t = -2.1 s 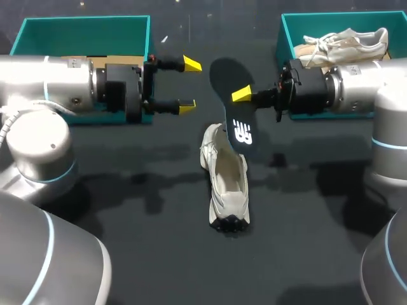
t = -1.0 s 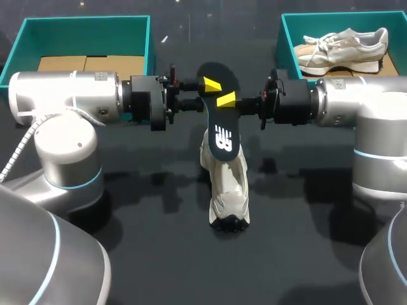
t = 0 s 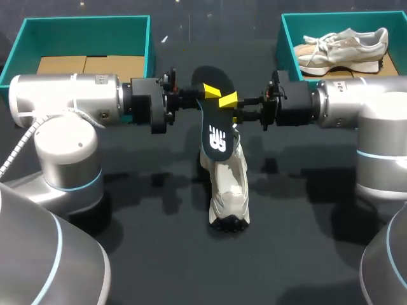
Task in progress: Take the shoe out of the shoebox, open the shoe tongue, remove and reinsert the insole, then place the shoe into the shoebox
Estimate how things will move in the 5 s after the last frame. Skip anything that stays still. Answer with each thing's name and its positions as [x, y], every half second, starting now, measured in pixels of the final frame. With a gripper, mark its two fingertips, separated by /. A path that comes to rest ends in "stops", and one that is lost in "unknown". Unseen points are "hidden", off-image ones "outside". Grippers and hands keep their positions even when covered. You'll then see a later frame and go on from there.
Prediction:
black insole: [216, 111] [197, 121] [182, 129] [186, 138] [189, 158] [192, 177] [196, 190] [195, 195] [194, 201] [192, 205] [194, 206]
robot's left gripper: [220, 96]/[220, 98] [202, 99]/[202, 101] [189, 113]/[189, 115] [197, 127]/[197, 129] [199, 142]/[198, 144] [198, 160]/[197, 162] [207, 183]/[206, 186] [204, 192]/[203, 194] [202, 192]/[201, 194] stops
robot's right gripper: [217, 105]/[217, 112] [239, 102]/[241, 121] [250, 122]/[254, 127] [261, 140]/[267, 133] [272, 156]/[278, 139] [269, 178]/[275, 151] [268, 190]/[270, 160] [260, 199]/[261, 168] [251, 199]/[248, 168] [248, 203]/[248, 174] [248, 207]/[249, 178]

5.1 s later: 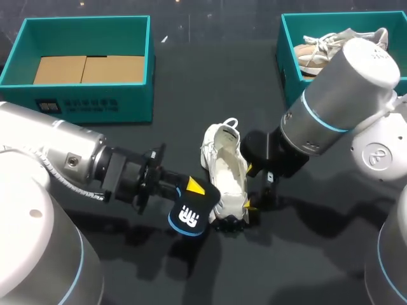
black insole: [195, 206] [201, 205] [207, 205] [213, 201] [220, 194] [226, 190] [232, 188] [233, 186] [232, 186] [230, 184] [229, 181]
robot's left gripper: [203, 196]/[202, 198] [207, 196]/[206, 198] [215, 196]/[215, 199] [220, 195]/[219, 197] [229, 188]/[229, 190] [233, 185]/[233, 188] [240, 184]/[239, 187] [242, 183]/[242, 186] [238, 183]/[238, 185] [238, 181]/[238, 183] [233, 179]/[233, 181]

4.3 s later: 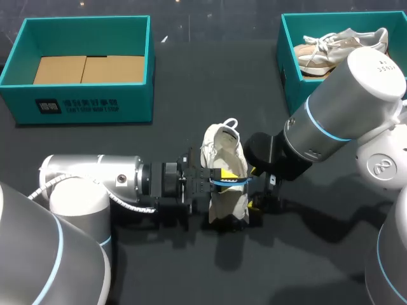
black insole: [230, 185] [229, 182] [228, 180] [228, 180] [230, 180] [231, 178] [229, 173] stops
robot's left gripper: [237, 180]/[237, 183] [235, 180]/[235, 182] [231, 178]/[231, 180] [233, 171]/[233, 180] [236, 173]/[236, 182] [235, 180]/[235, 182] [231, 175]/[231, 177] [235, 171]/[235, 182] [238, 181]/[237, 185] [232, 178]/[232, 180] [239, 172]/[237, 186]

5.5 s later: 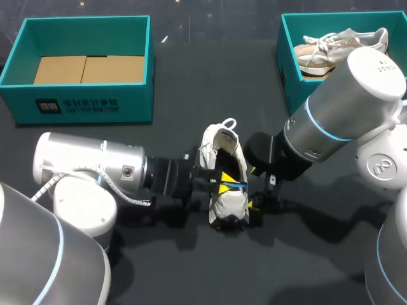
robot's left gripper: [234, 184]/[234, 186] [235, 181]/[235, 183] [237, 179]/[235, 192] [232, 187]/[231, 189] [236, 179]/[231, 193] [230, 178]/[223, 193] [212, 172]/[203, 187] [187, 163]/[176, 176] [169, 159]/[169, 159] stops
robot's right gripper: [250, 208]/[254, 178] [250, 208]/[254, 178] [250, 208]/[254, 178] [250, 208]/[254, 178] [250, 208]/[254, 178] [273, 205]/[276, 177] [302, 200]/[305, 171] [311, 200]/[313, 172] stops

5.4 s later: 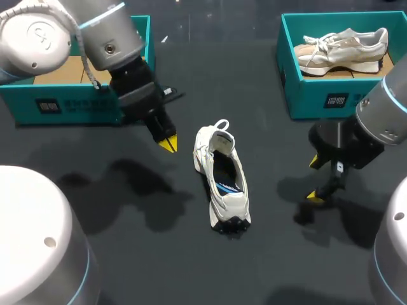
robot's left gripper: [173, 151]/[173, 151] [183, 146]/[183, 146] [202, 160]/[202, 160] [209, 172]/[209, 172] [209, 180]/[209, 180] [218, 187]/[218, 187] [221, 193]/[221, 193] [223, 194]/[223, 194] [221, 194]/[221, 194] [224, 202]/[224, 202] [223, 187]/[223, 187]

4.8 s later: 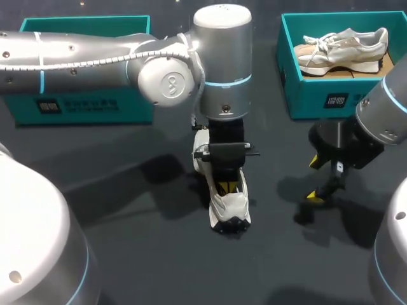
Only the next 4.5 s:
robot's left gripper: [228, 192]/[228, 192] [218, 188]/[218, 188] [217, 196]/[217, 196] [224, 198]/[224, 198] [217, 192]/[216, 192] [220, 198]/[220, 198] [231, 191]/[231, 191] [218, 200]/[218, 200] [225, 202]/[225, 202] [231, 191]/[231, 191]

